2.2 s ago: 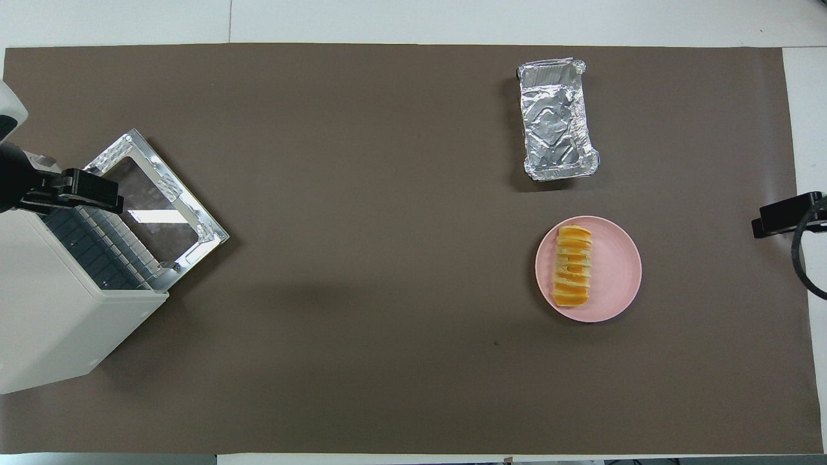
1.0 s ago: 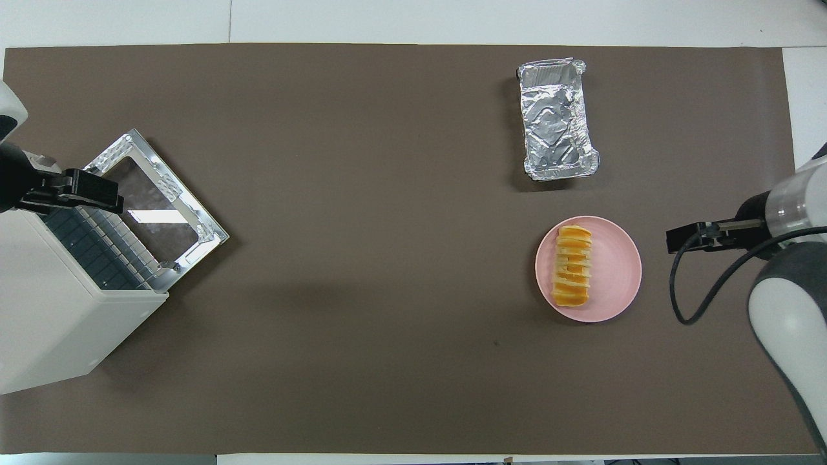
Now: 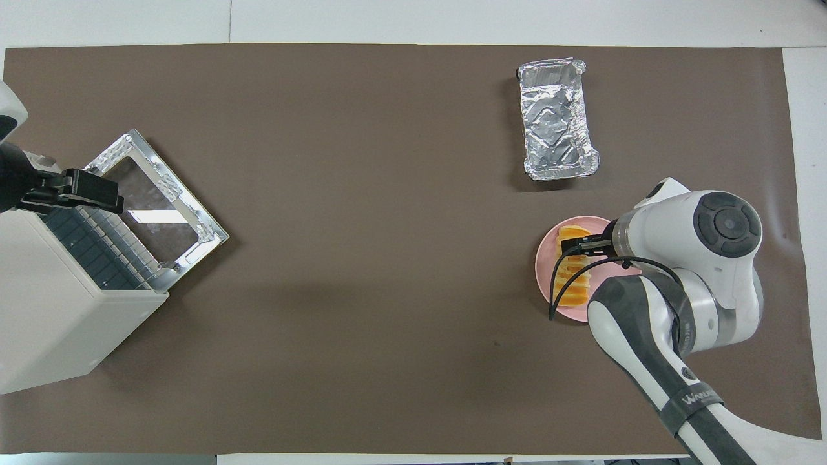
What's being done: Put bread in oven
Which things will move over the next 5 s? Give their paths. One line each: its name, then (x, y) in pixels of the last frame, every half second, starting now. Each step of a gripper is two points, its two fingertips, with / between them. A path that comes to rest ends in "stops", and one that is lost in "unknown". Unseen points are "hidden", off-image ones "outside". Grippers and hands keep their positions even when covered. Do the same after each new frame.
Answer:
ridged yellow bread loaf: (572, 266) (572, 266) (572, 266) (572, 266) (571, 262) (570, 256) (582, 209) (596, 156) (570, 127) (550, 119) (546, 120)
robot's right gripper: (620, 243)/(572, 248) (613, 255)/(566, 261) (604, 260)/(559, 266) (600, 262)/(556, 269) (573, 262)/(564, 263) (573, 255)/(567, 256) (587, 209)/(582, 210) (595, 161)/(590, 162) (567, 125)/(563, 126) (555, 118)/(550, 119) (554, 115)/(541, 119)

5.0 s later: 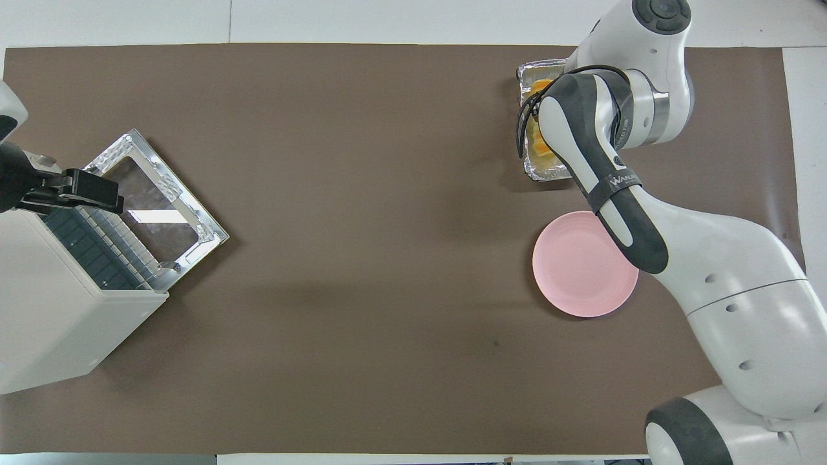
ridged yellow bread loaf: (545, 120) (551, 121) (552, 121) (554, 122) (557, 123) (546, 127) (481, 151) (376, 198) (354, 226) (362, 235) (363, 236)
aluminium foil tray: (557, 119) (557, 119) (557, 119) (559, 119) (563, 120) (551, 124) (482, 148) (372, 199) (350, 228) (358, 238) (359, 239)
robot's right gripper: (554, 116)/(542, 119) (588, 113)/(545, 126) (619, 102)/(576, 112) (610, 112)/(577, 119) (587, 118)/(586, 118) (583, 125)/(582, 125) (514, 139)/(513, 139) (403, 205)/(402, 206) (381, 233)/(380, 233) (393, 238)/(383, 238) (425, 230)/(379, 229)

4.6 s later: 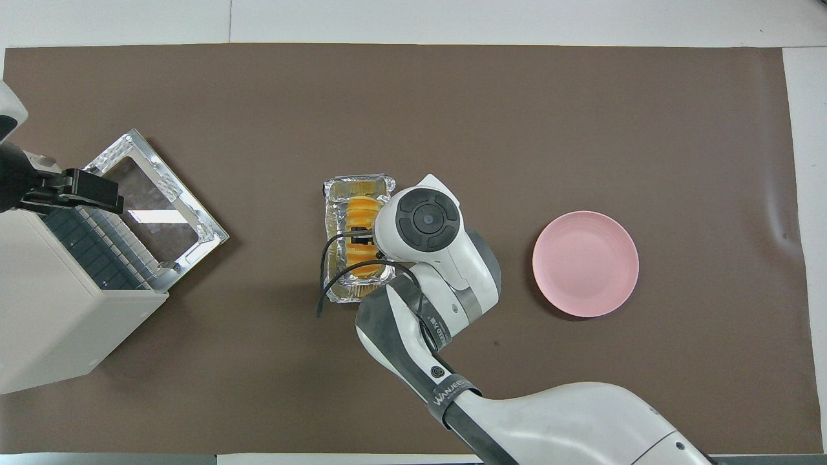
ridged yellow bread loaf: (363, 236) (363, 236) (363, 236) (363, 236) (363, 236) (363, 236) (364, 233) (337, 212) (216, 195) (149, 208) (129, 221)
aluminium foil tray: (359, 239) (359, 239) (359, 239) (359, 239) (359, 239) (359, 239) (361, 236) (333, 214) (213, 199) (146, 211) (126, 224)
robot's left gripper: (114, 203)/(44, 205) (114, 203)/(44, 205) (178, 217)/(109, 213) (344, 229)/(283, 230) (414, 231)/(366, 229) (410, 235)/(374, 234) (401, 246)/(392, 246) (364, 216)/(363, 216) (239, 165)/(238, 166) (172, 188)/(171, 189) (155, 201)/(154, 201)
robot's right gripper: (398, 238)/(379, 238) (444, 222)/(396, 218) (570, 177)/(518, 173) (682, 174)/(628, 181) (737, 190)/(677, 203) (801, 239)/(735, 252) (821, 238)/(752, 250) (826, 226)/(754, 240) stops

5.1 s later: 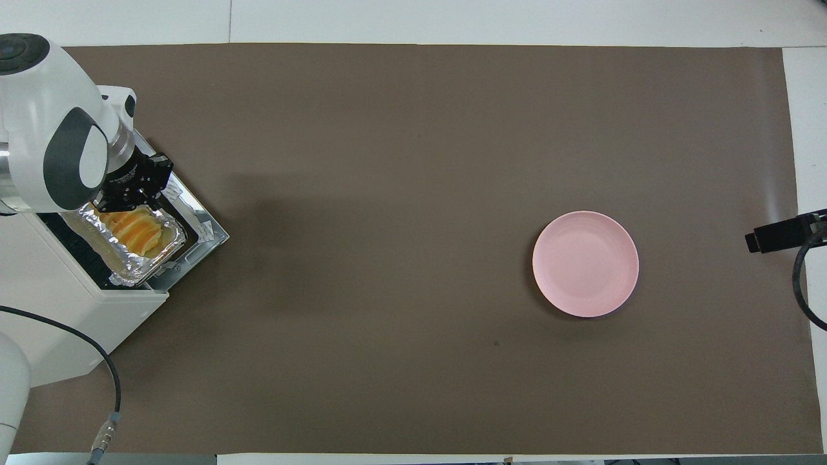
ridged yellow bread loaf: (127, 223) (113, 227) (97, 231) (86, 236) stops
aluminium foil tray: (123, 226) (109, 228) (94, 230) (82, 232) stops
robot's left gripper: (153, 203)/(152, 204) (138, 208)/(137, 208) (121, 214)/(120, 215) (110, 220)/(110, 221) (102, 220)/(98, 222) (122, 202)/(78, 226) (126, 177)/(69, 202) (50, 166)/outside (50, 154)/outside (87, 169)/(18, 176) (91, 187)/(19, 192)

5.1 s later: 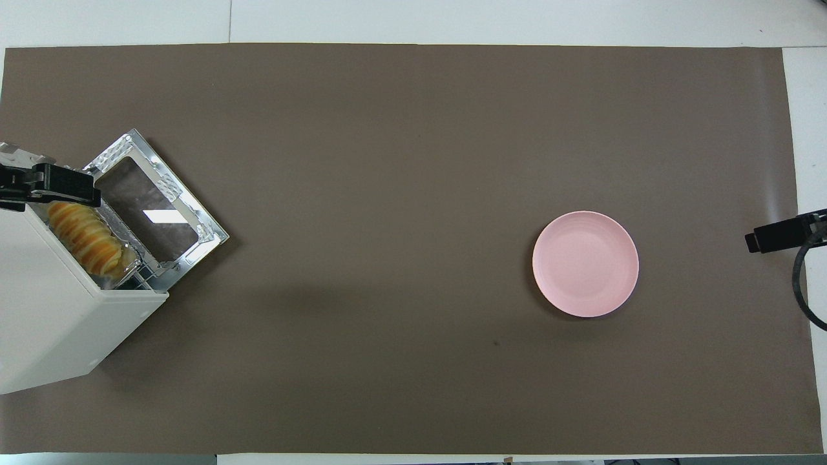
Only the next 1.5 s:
robot's left gripper: (90, 196)/(18, 201) (100, 205)/(28, 209) (99, 225)/(27, 229) (101, 226)/(29, 230)

